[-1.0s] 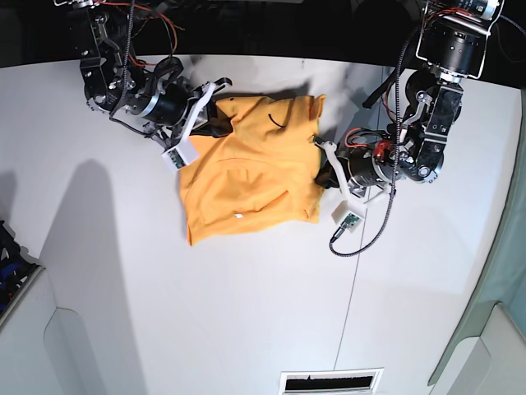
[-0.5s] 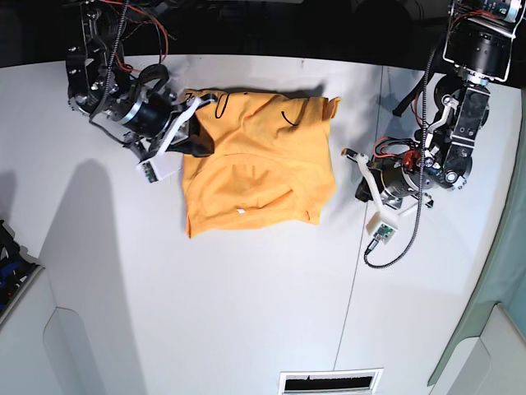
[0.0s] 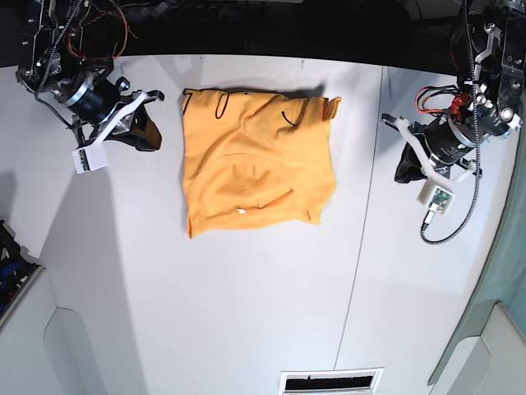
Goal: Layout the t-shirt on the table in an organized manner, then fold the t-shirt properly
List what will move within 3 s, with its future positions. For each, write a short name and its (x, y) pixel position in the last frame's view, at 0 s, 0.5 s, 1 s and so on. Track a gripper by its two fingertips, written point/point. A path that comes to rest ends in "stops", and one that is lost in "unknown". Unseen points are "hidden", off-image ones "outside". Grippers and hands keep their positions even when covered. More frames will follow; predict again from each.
robot's left gripper: (395, 188)/(394, 187) (295, 139)/(294, 138) (309, 142)/(309, 142) (385, 129)/(385, 129) (424, 7)/(423, 6) outside unknown
robot's right gripper: (148, 163)/(148, 163) (83, 142)/(83, 142) (78, 132)/(78, 132) (71, 109)/(71, 109) (83, 23)/(83, 23) outside unknown

